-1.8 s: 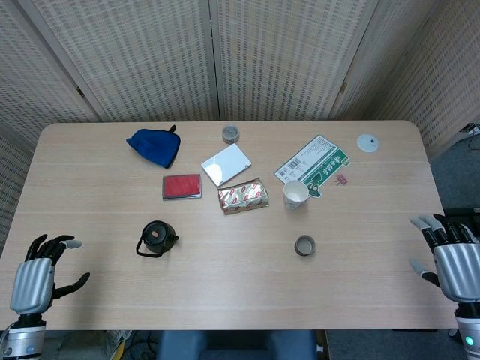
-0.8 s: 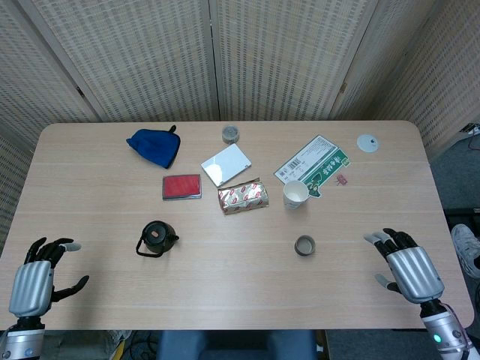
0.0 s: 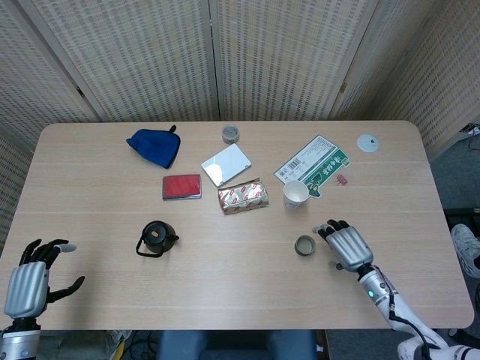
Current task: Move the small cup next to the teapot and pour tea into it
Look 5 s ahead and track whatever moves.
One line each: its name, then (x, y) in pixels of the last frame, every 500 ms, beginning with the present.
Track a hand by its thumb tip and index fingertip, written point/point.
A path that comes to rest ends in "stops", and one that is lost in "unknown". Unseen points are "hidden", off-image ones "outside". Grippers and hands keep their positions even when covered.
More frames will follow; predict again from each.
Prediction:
small dark cup: (305, 245) (305, 245) (299, 246) (278, 241) (247, 239) (226, 237) (218, 236) stops
left robot hand: (84, 277)/(76, 247) (80, 277)/(71, 248) (78, 277)/(69, 248) (77, 277)/(67, 248) (73, 279)/(64, 249) (69, 280)/(59, 251) (65, 282)/(55, 253) (65, 280)/(54, 251) (72, 274)/(62, 244) (84, 268)/(78, 237) (115, 265)/(117, 231)
right robot hand: (332, 265)/(313, 230) (316, 260)/(301, 229) (307, 259)/(293, 232) (285, 253)/(270, 228) (253, 250)/(237, 225) (231, 247)/(214, 224) (222, 246)/(206, 223) (229, 238)/(215, 213) (285, 233)/(272, 201) (365, 238)/(357, 200) (410, 244)/(412, 204)

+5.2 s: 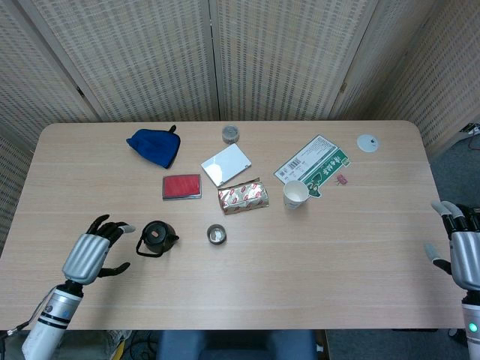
left robot hand: (130, 264)/(135, 229) (161, 254)/(172, 217) (176, 254)/(185, 217) (163, 252)/(172, 217) (151, 254)/(160, 224) (144, 261)/(152, 237) (140, 263)/(147, 239) (139, 264)/(143, 246) (139, 267)/(140, 252) (147, 267)/(138, 251) (158, 255)/(138, 245)
right robot hand: (425, 245)/(432, 204) (433, 246)/(441, 204) (441, 249)/(450, 206) (440, 250)/(450, 207) (443, 249)/(453, 206) (447, 249)/(458, 205) (449, 249)/(461, 206) (451, 250)/(463, 207) (452, 251)/(465, 207) (454, 250)/(467, 207) (456, 249)/(469, 206)

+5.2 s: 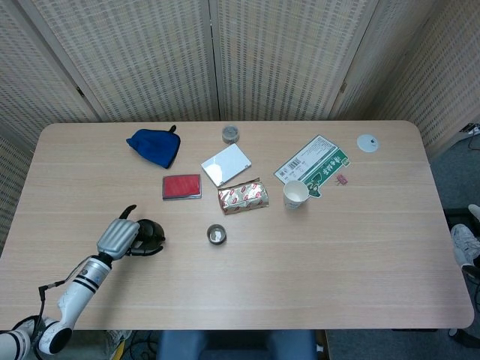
black teapot: (148, 236) (141, 237) (136, 230) (134, 227) (141, 226) (154, 225) (174, 224) (184, 223) (186, 221) (188, 220) (191, 219)
left robot hand: (163, 247)/(138, 242) (159, 238)/(135, 234) (154, 229)/(129, 227) (151, 224)/(127, 223) (157, 224)/(134, 223) (170, 225)/(150, 224) (189, 226)/(172, 225) (199, 227)/(185, 226) (204, 226)/(189, 226) (207, 227)/(193, 227) (210, 229)/(196, 228)

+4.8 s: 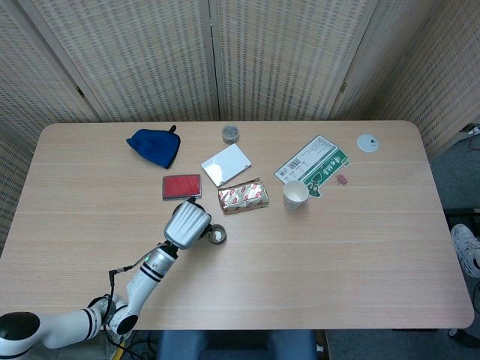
black teapot: (190, 220) (192, 218) (192, 217) (191, 216) (191, 215) (191, 215) (192, 216) (192, 220) (185, 222) (174, 226) (166, 230)
left robot hand: (209, 228)/(195, 228) (210, 230)/(197, 229) (211, 232)/(197, 230) (211, 233)/(197, 230) (211, 233)/(198, 231) (211, 234)/(198, 232) (211, 234)/(198, 232) (209, 230)/(192, 228) (202, 224)/(179, 221) (191, 220)/(166, 221) (183, 221)/(159, 224)

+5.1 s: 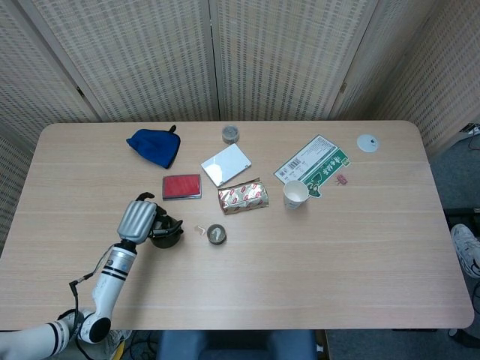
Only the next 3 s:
left robot hand: (182, 221)/(158, 224) (180, 225)/(157, 227) (182, 229)/(159, 230) (183, 230)/(160, 231) (180, 228)/(161, 228) (173, 225)/(162, 221) (155, 233)/(151, 211)

